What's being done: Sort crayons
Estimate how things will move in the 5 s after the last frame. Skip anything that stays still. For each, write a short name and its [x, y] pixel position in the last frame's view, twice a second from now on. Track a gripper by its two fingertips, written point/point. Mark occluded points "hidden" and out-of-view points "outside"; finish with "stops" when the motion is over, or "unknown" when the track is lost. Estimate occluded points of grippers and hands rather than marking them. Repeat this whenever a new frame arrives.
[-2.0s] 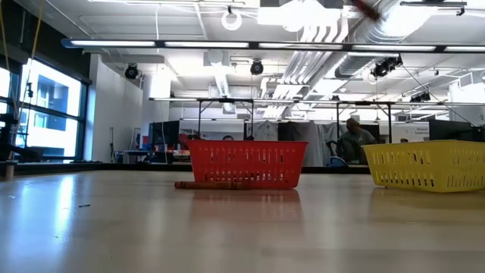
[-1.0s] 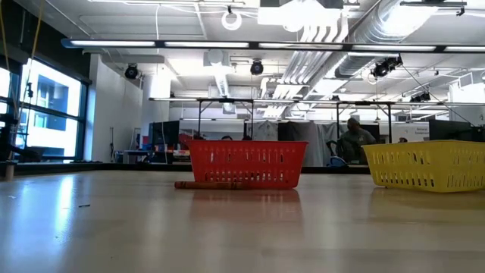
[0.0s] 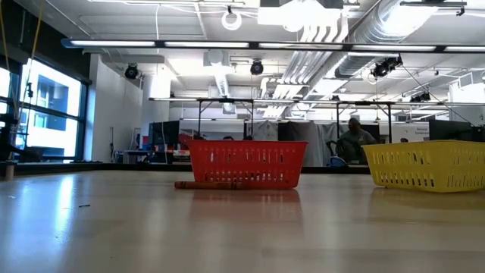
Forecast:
robot's left gripper: outside outside outside outside outside outside outside [48, 13]/[39, 5] [159, 58]/[161, 60] [162, 113]/[163, 118] [154, 101]/[153, 99]

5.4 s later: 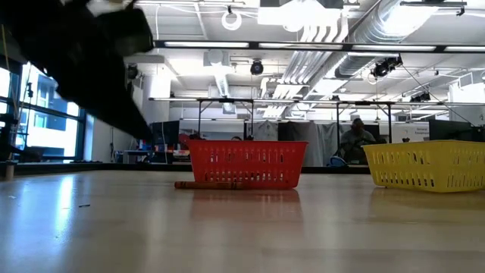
orange crayon: [214, 185] [214, 185] [214, 185] [214, 185] [214, 185] [214, 185] [214, 185] [214, 185] [214, 185] [214, 185] [192, 184]
red plastic basket: [247, 164] [247, 164] [247, 164] [247, 164] [247, 164] [247, 164] [247, 164] [247, 164] [247, 164] [264, 164] [268, 164]
robot's left gripper: [154, 133]/[153, 131] [167, 154]/[166, 155] [183, 148]/[183, 148] [172, 160]/[171, 158] [172, 173]/[171, 172] [180, 179]/[179, 178] [184, 178]/[183, 176] [186, 177]/[185, 176] [187, 177]/[187, 175] [206, 196]/[206, 196] [200, 207]/[200, 207]
robot's right gripper: outside outside outside outside/[323, 0] [311, 3]/[314, 8] [314, 5]/[317, 11] [314, 5]/[317, 11] [316, 6]/[318, 12] stops

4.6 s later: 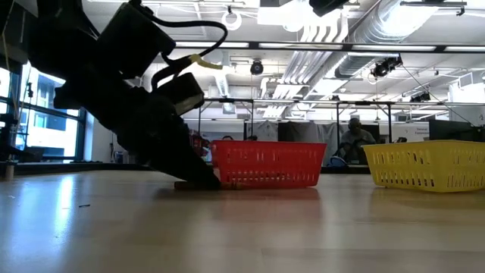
orange crayon: [214, 185] [187, 183] hidden hidden hidden hidden hidden hidden hidden hidden hidden
robot's left gripper: [209, 198]/[209, 199] [199, 203]/[199, 203] [182, 111]/[182, 111] outside outside outside outside stops
robot's right gripper: [318, 7]/[320, 13] [319, 8]/[321, 14] [319, 8]/[321, 14] [321, 8]/[322, 14] outside/[331, 9] outside/[347, 2] outside outside outside outside outside

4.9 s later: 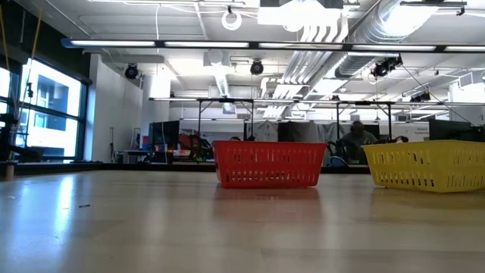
robot's right gripper: outside outside outside [412, 43]/[394, 48] [389, 91]/[379, 92] [369, 122]/[365, 121] [368, 141]/[366, 139] [364, 125]/[364, 124] [363, 106]/[364, 105] [366, 86]/[367, 86] [366, 86]/[367, 86]

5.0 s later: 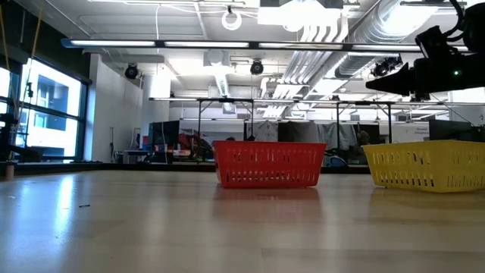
robot's left gripper: outside outside outside outside [138, 10]/outside outside outside [119, 13]/[114, 4] [128, 48]/[125, 42] [130, 53]/[127, 47] [130, 53]/[127, 47]

